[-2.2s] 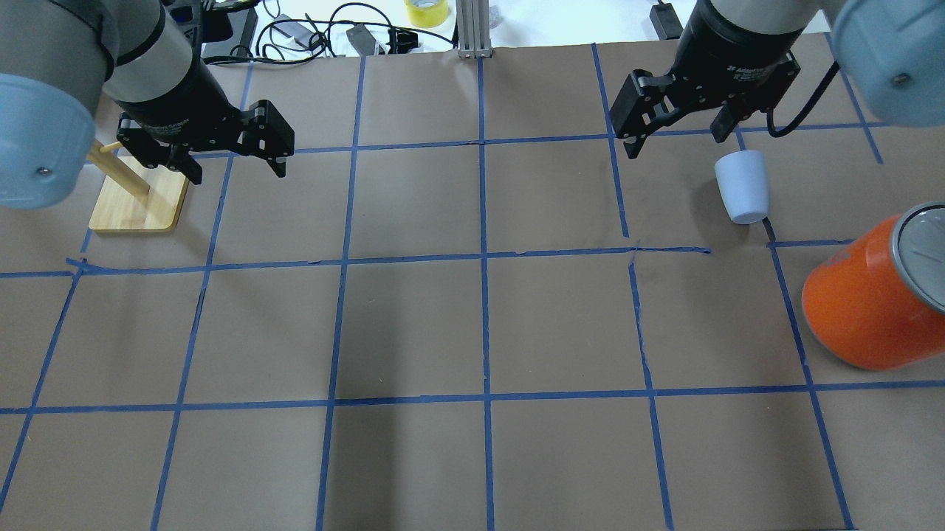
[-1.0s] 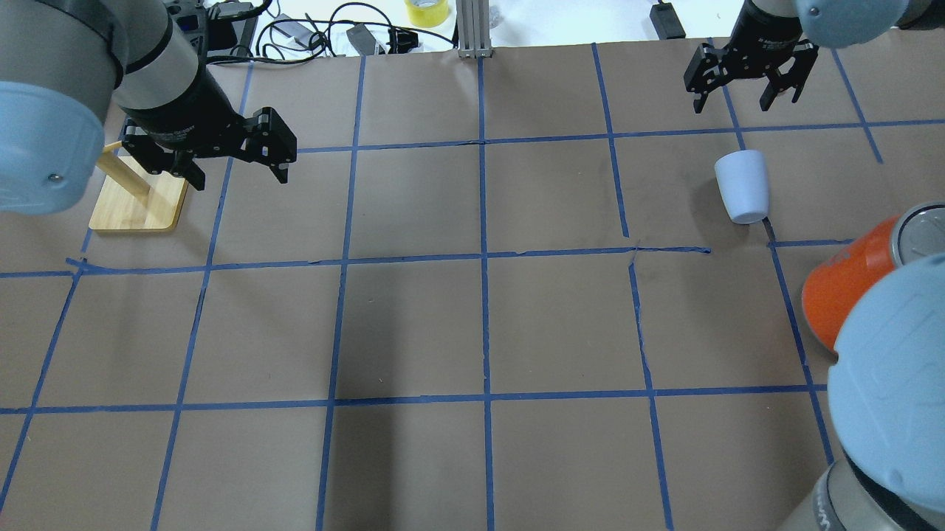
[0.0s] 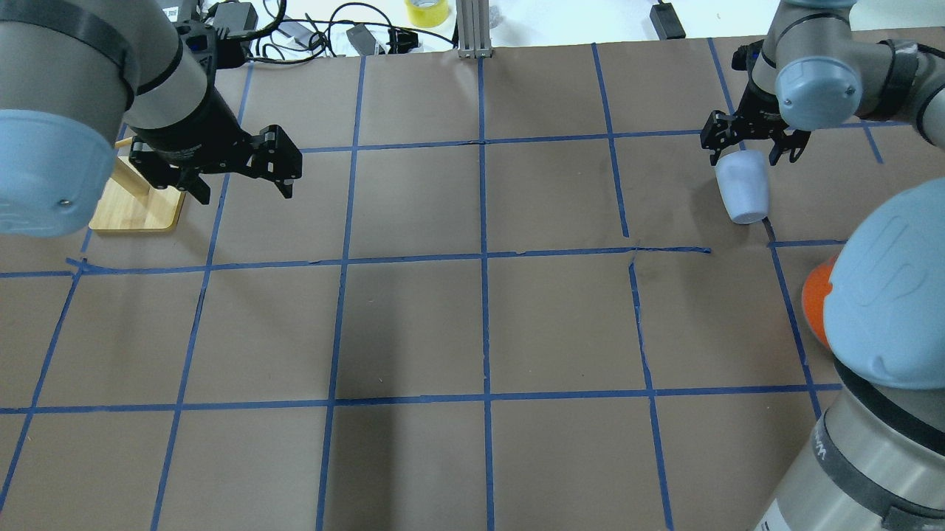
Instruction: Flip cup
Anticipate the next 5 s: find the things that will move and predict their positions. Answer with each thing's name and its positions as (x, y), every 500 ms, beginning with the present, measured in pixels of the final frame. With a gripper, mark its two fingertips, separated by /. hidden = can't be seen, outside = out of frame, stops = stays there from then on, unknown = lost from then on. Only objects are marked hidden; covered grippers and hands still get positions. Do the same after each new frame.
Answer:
light blue cup: (743, 186) (741, 188) (740, 190) (683, 183) (612, 173) hidden hidden hidden (442, 230) stops
robot's left gripper: (213, 198)/(288, 191) (199, 186)/(279, 178) (198, 182)/(278, 174) (196, 193)/(276, 184) (197, 200)/(276, 191) (191, 204)/(268, 194) (180, 207)/(256, 195) (179, 207)/(256, 195) (182, 211)/(258, 200) stops
robot's right gripper: (716, 159)/(771, 159) (712, 173)/(765, 172) (712, 178)/(759, 175) (712, 165)/(757, 159) (611, 155)/(650, 133) (494, 199)/(520, 163) (452, 227)/(461, 185) (441, 246)/(447, 204) (439, 258)/(445, 211) (473, 242)/(483, 195) (557, 203)/(584, 160)

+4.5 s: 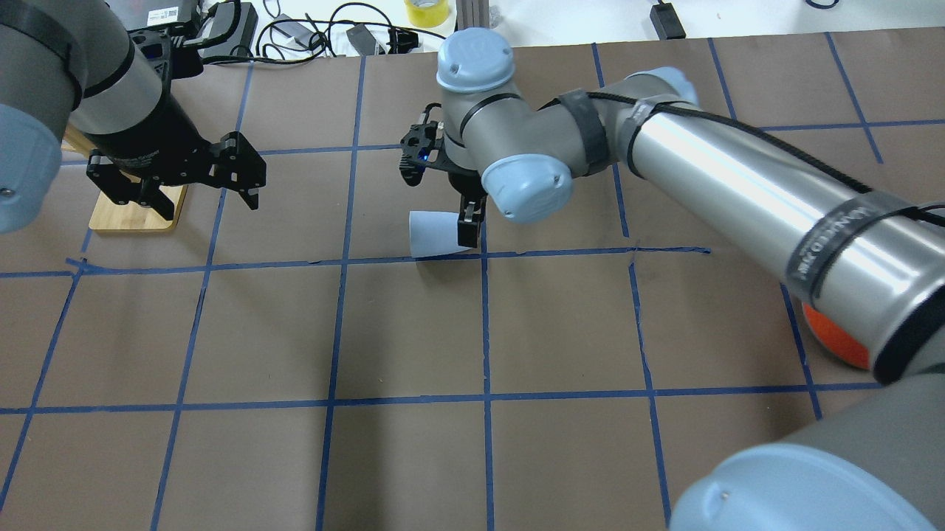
light blue cup: (442, 230) (442, 230) (442, 230) (442, 230) (442, 230) (442, 230) (439, 227) (422, 204) (365, 166) (277, 152) (253, 167)
robot's left gripper: (175, 214)/(252, 203) (182, 214)/(256, 204) (265, 197)/(324, 181) (330, 202)/(377, 183) (378, 209)/(418, 185) (406, 223)/(445, 201) (426, 218)/(451, 203) (435, 183)/(438, 180) (382, 140)/(385, 138) (289, 133)/(293, 133) (266, 151)/(270, 151)
robot's right gripper: (477, 240)/(488, 193) (563, 201)/(591, 159) (631, 182)/(693, 152) (660, 164)/(740, 145) (670, 154)/(756, 136) (685, 149)/(773, 128) (685, 145)/(774, 124) (685, 148)/(774, 127) stops

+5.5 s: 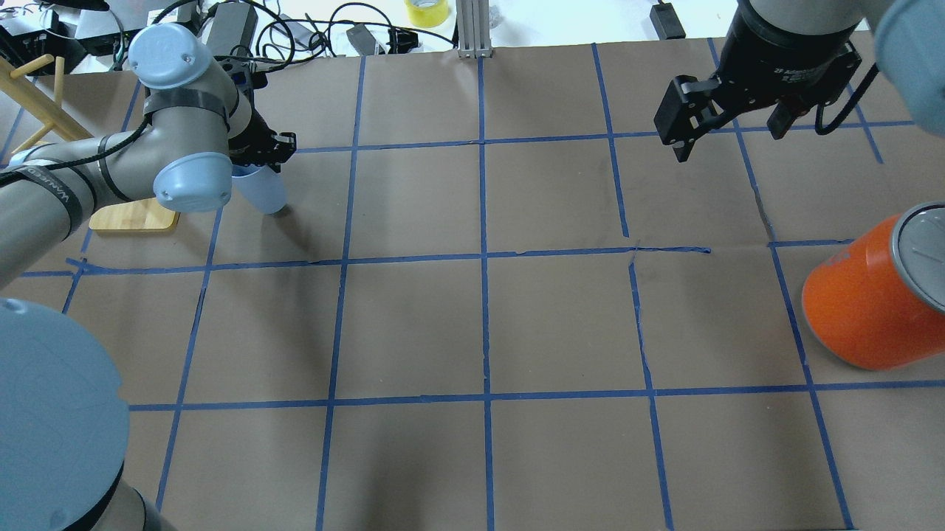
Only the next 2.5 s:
robot's left gripper: (273, 170)/(277, 169) (267, 170)/(286, 168) (227, 157)/(283, 151) (160, 148)/(232, 144) (178, 175)/(251, 164) (167, 190)/(244, 178)

